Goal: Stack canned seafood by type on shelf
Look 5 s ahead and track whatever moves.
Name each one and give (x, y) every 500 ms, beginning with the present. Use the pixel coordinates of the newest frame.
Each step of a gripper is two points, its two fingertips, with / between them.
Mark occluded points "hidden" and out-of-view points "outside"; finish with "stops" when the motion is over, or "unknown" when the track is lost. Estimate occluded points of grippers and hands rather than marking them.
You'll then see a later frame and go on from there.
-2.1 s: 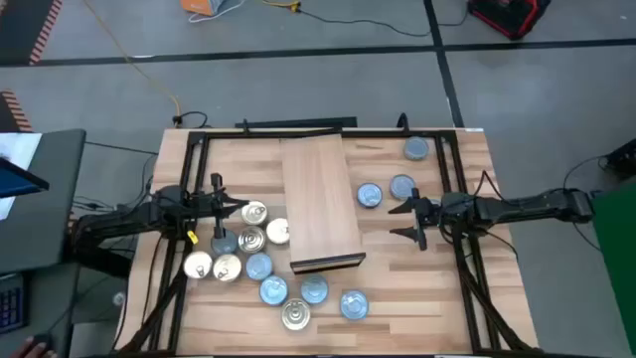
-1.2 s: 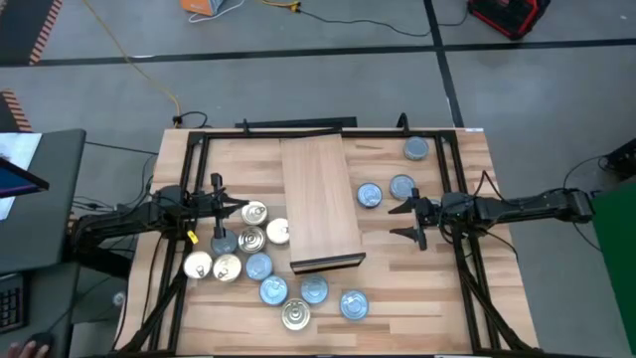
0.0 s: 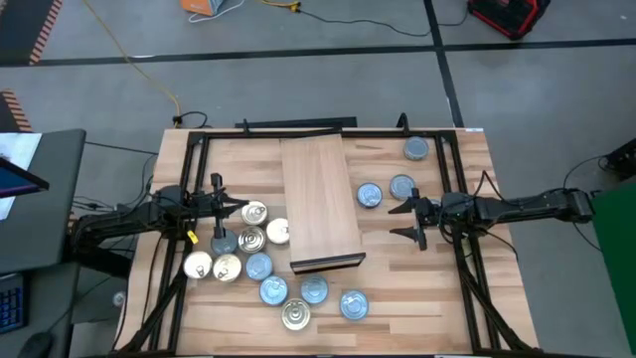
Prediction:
robot's left gripper: (251, 206)/(251, 206) (251, 206)/(251, 206) (251, 206)/(251, 206) (251, 205)/(251, 205) (251, 205)/(251, 205) (250, 200)/(250, 200) (244, 187)/(244, 187) (254, 190)/(254, 190) (253, 224)/(253, 224) (245, 257)/(244, 258) (246, 267)/(243, 275)
robot's right gripper: (390, 231)/(389, 213) (390, 231)/(389, 213) (390, 231)/(389, 213) (390, 231)/(389, 213) (389, 227)/(388, 212) (387, 210)/(390, 196) (389, 190)/(396, 178) (390, 177)/(396, 162) (379, 171)/(386, 156) (370, 184)/(373, 166) (363, 191)/(368, 172)

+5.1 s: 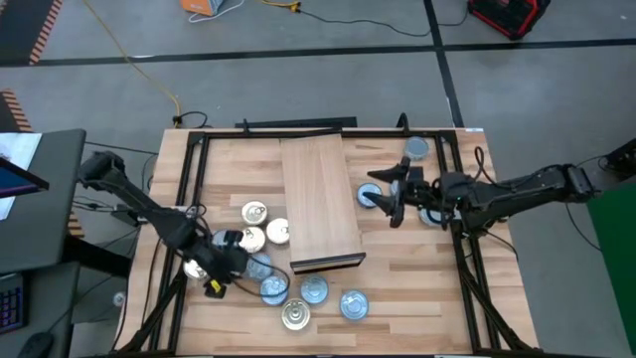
silver-lidded blue can: (254, 213) (254, 213) (254, 213) (254, 213) (254, 213) (254, 213) (254, 213) (249, 196) (245, 179) (243, 173) (243, 172)
robot's left gripper: (245, 269)/(242, 279) (231, 267)/(230, 275) (236, 237)/(237, 243) (244, 214)/(245, 218) (250, 195)/(251, 199) (256, 196)/(257, 200) (251, 197)/(253, 202) (243, 190)/(243, 190) (238, 181)/(238, 181) (238, 168)/(241, 172) (243, 164)/(258, 175)

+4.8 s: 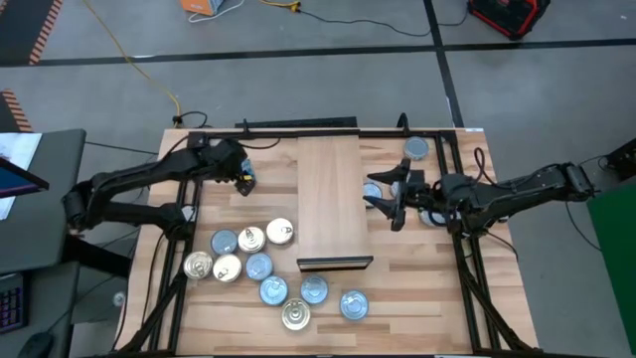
silver-lidded blue can: (243, 172) hidden (242, 175) (246, 178) (246, 180) hidden (254, 192) hidden (263, 186) stops
robot's left gripper: (239, 166)/(249, 176) (241, 163)/(258, 174) (234, 168)/(254, 173) (242, 168)/(262, 173) (236, 172)/(256, 175) (247, 173)/(264, 184) (257, 178)/(255, 199) (259, 181)/(252, 201) (258, 181)/(248, 198) (252, 187)/(247, 196) (258, 178)/(258, 189)
robot's right gripper: (364, 194)/(368, 174) (364, 180)/(370, 160) (364, 181)/(370, 160) (364, 181)/(370, 161) (364, 182)/(369, 162) (363, 182)/(369, 162) (363, 183)/(369, 163) (353, 190)/(359, 171) (356, 199)/(360, 178) stops

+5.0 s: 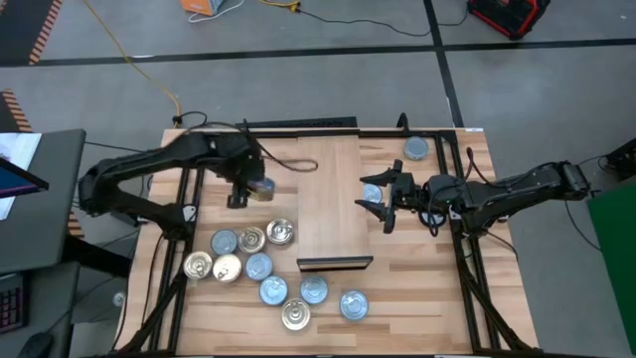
silver-lidded blue can: (261, 189) (309, 175) (320, 167) (324, 163) (324, 162) (324, 162) (326, 161) stops
robot's left gripper: (258, 178)/(258, 189) (302, 171)/(303, 179) (313, 164)/(316, 168) (314, 139)/(321, 151) (296, 158)/(298, 177) (248, 196)/(253, 212) (241, 211)/(244, 223) (245, 213)/(248, 224) (246, 203)/(249, 214) (252, 222)/(251, 233) (249, 217)/(250, 222)

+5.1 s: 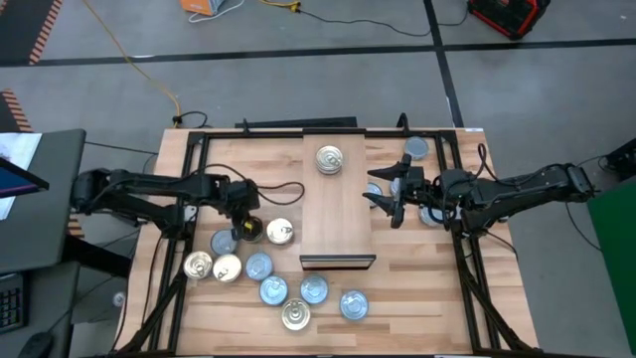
silver-lidded can: (250, 230) (247, 212) (240, 198) (241, 197) hidden hidden hidden hidden hidden (244, 199) (243, 201)
robot's left gripper: (249, 216)/(249, 217) (242, 199)/(243, 199) (234, 186)/(234, 186) (237, 185)/(237, 185) (244, 197)/(246, 205) (245, 198)/(246, 211) (241, 205)/(241, 207) (241, 214)/(241, 214) (243, 218)/(243, 218) (241, 186)/(244, 197) (239, 187)/(245, 200)

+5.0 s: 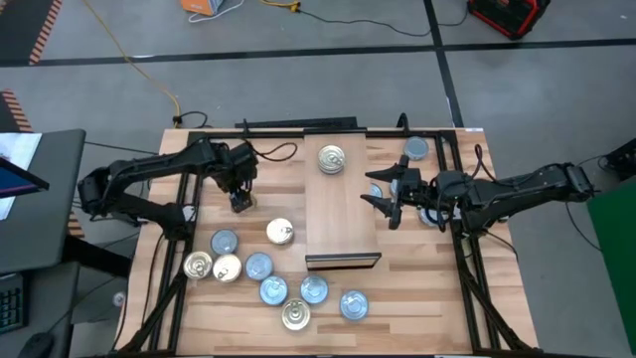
silver-lidded can: (243, 201) (244, 205) (247, 214) (248, 222) (248, 221) (248, 221) (247, 207) stops
robot's left gripper: (239, 187)/(245, 200) (239, 190)/(243, 202) (247, 192)/(248, 195) (245, 194)/(247, 200) (247, 204)/(249, 210) (244, 206)/(245, 209) (241, 197)/(241, 197) (241, 174)/(241, 174) (246, 181)/(252, 186) (237, 191)/(250, 202) (239, 195)/(251, 208)

